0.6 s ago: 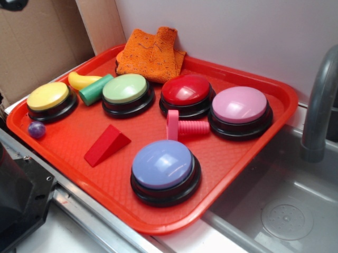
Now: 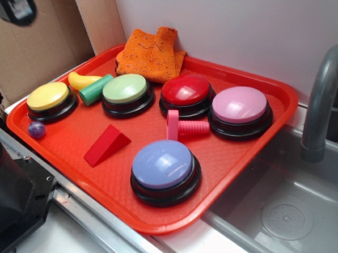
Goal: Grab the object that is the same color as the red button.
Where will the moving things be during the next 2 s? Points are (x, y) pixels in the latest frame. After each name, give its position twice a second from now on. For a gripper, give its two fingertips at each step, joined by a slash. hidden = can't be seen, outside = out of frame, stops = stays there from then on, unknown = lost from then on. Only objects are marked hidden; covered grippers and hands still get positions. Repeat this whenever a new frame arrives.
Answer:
robot's right gripper: (3, 3)/(26, 13) (69, 61)/(90, 77) (95, 116)/(116, 134) (103, 127)/(124, 146) (108, 132)/(124, 146)

